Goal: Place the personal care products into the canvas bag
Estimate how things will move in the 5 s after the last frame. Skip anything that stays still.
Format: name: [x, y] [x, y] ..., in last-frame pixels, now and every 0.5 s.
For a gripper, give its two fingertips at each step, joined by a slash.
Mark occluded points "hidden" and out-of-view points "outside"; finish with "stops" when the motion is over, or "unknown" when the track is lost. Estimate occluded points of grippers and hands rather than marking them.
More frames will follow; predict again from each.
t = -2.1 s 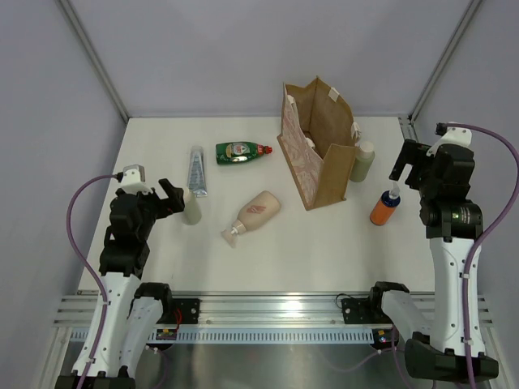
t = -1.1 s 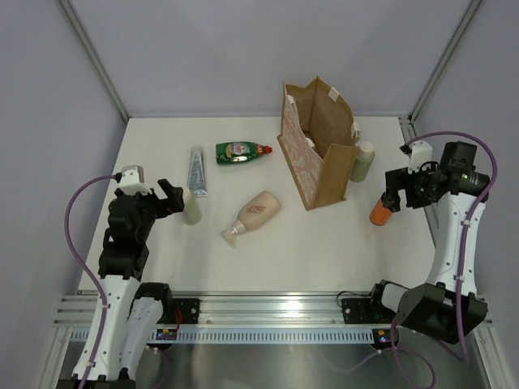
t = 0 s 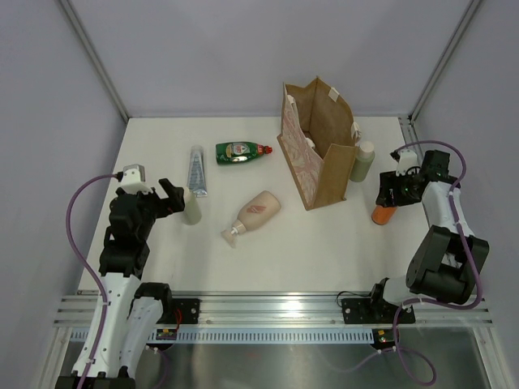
orange spray bottle: [386, 205] [389, 189] [392, 156] [358, 121] [330, 129] hidden hidden hidden hidden hidden hidden
robot's left gripper: [154, 193]/[181, 188] [154, 193]/[181, 188] [154, 193]/[182, 188] [156, 189]/[184, 187] [165, 186]/[192, 187] [193, 186]/[216, 195] [228, 197]/[251, 213] [231, 208]/[254, 225] [244, 206]/[263, 225] [247, 205]/[266, 220] [247, 210]/[268, 224]
robot's right gripper: [377, 202]/[395, 199] [378, 196]/[397, 193] [381, 160]/[401, 155] [334, 97]/[349, 89] [317, 126]/[330, 120] [316, 164]/[333, 151] [334, 123]/[357, 108] [350, 191]/[371, 175] [342, 216]/[358, 198] stops

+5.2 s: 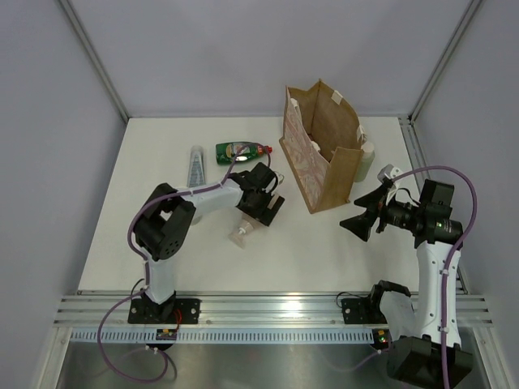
beige pump bottle: [258, 216] [266, 225] [269, 231] [274, 232] [274, 230] [273, 229] hidden hidden hidden hidden hidden
robot's left gripper: [248, 211]/[269, 224] [260, 229]/[280, 232] [271, 241]/[287, 236] [277, 241]/[292, 232] [279, 241]/[294, 232] [278, 241]/[293, 232] [280, 239]/[295, 228] [281, 238]/[296, 226] [281, 234]/[295, 222] [278, 235]/[292, 222] [273, 239]/[289, 225]
robot's right gripper: [341, 222]/[354, 202] [333, 236]/[337, 204] [303, 248]/[296, 216] [268, 255]/[254, 226] [264, 250]/[251, 224] [262, 246]/[250, 225] [265, 247]/[252, 225] [264, 246]/[253, 224] [256, 241]/[250, 221] [253, 240]/[249, 226] [252, 242]/[248, 227]

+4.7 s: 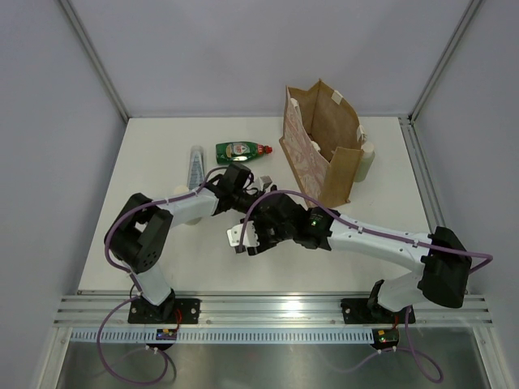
beige pump bottle: hidden hidden hidden hidden hidden [290, 222] [292, 221] [291, 198] [305, 137] [338, 103] hidden
robot's left gripper: [277, 237]/[291, 223] [267, 239]/[284, 224] [260, 230]/[279, 219] [246, 199]/[267, 193] [239, 208]/[256, 216] [262, 222]/[280, 239] [275, 215]/[297, 231] [257, 204]/[280, 222] [238, 221]/[261, 239] [232, 226]/[255, 243] [229, 230]/[252, 245]
robot's right gripper: [253, 241]/[249, 226] [258, 243]/[256, 229] [279, 244]/[279, 230] [281, 235]/[283, 220] [279, 213]/[284, 201] [277, 207]/[284, 197] [280, 208]/[287, 198] [280, 184]/[288, 173] [297, 101]/[309, 91] [325, 88]/[335, 82] [321, 121]/[321, 121]

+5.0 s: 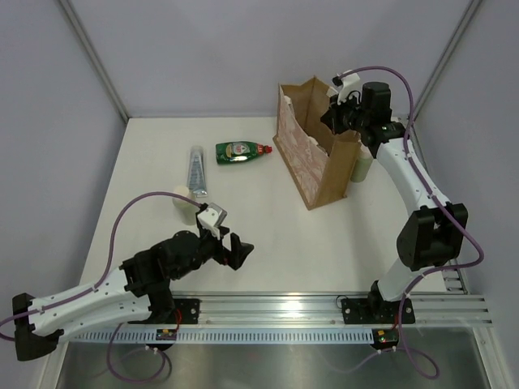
pale green bottle with white cap: [188, 206] [188, 206] [188, 206] [188, 206] [196, 208] [217, 212] [241, 217] [274, 220] [281, 212] [284, 208] [286, 208]
robot's left gripper: [230, 230]/[253, 245] [204, 220]/[232, 223] [172, 219]/[201, 209] [177, 212]/[204, 208] [178, 202]/[203, 199] [183, 199]/[203, 197] [231, 215]/[246, 214] [262, 212]/[275, 208] [269, 206]/[281, 200] [274, 200]/[284, 192] [274, 196]/[285, 185]
robot's right gripper: [321, 119]/[321, 119] [330, 143]/[350, 122] [332, 212]/[345, 193] [333, 217]/[346, 194] [332, 218]/[344, 195] [332, 228]/[340, 201] [319, 233]/[325, 206] [284, 221]/[297, 197] [273, 221]/[286, 197] [277, 217]/[286, 197] [279, 219]/[287, 199]

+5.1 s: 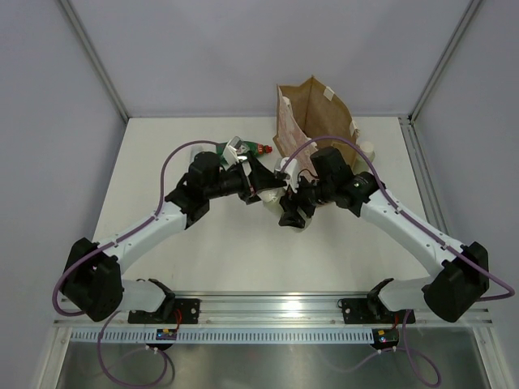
pale green bottle with white cap: [286, 207] [287, 204] [290, 190] [311, 138] [320, 119] [314, 135] [292, 144] stops
silver tube: [196, 172] [196, 172] [196, 172] [196, 172] [196, 172] [196, 172] [196, 172] [196, 172] [196, 172] [199, 176] [220, 205]
robot's left gripper: [275, 193]/[286, 182] [276, 182]/[287, 172] [261, 155]/[278, 147] [208, 177]/[234, 177] [182, 203]/[211, 206] [184, 209]/[212, 212] [182, 201]/[210, 200] [184, 181]/[209, 178] [186, 170]/[209, 167] [193, 174]/[203, 172] [222, 202]/[229, 199]
robot's right gripper: [280, 222]/[286, 203] [280, 220]/[285, 203] [281, 215]/[286, 198] [306, 134]/[321, 119] [308, 129]/[326, 125] [308, 148]/[328, 139] [314, 135]/[335, 119] [326, 226]/[338, 198] [326, 227]/[336, 201] [328, 226]/[338, 200] [324, 211]/[333, 192]

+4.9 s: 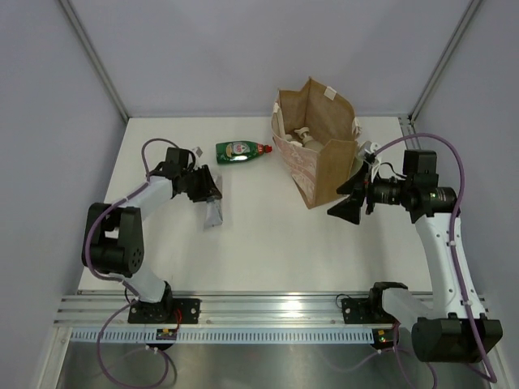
silver tube: [214, 202] [264, 228] [293, 221] [306, 226] [310, 221] [305, 209] [306, 171] [318, 111] [335, 135] [336, 140] [335, 141]
robot's left gripper: [215, 197]/[221, 195] [267, 225]/[272, 226] [296, 215]/[301, 215] [306, 214]/[316, 216] [311, 204]/[323, 207] [308, 193]/[325, 198] [284, 154]/[305, 158] [220, 166]/[245, 170] [213, 171]/[237, 185] [225, 149]/[241, 169] [230, 139]/[241, 158]
robot's right gripper: [327, 211]/[336, 191] [300, 203]/[317, 194] [293, 191]/[311, 188] [295, 189]/[304, 188] [298, 188]/[307, 186] [297, 171]/[304, 170] [305, 133]/[311, 135] [324, 71]/[330, 76] [321, 106]/[337, 104] [331, 140]/[345, 119] [328, 193]/[337, 171]

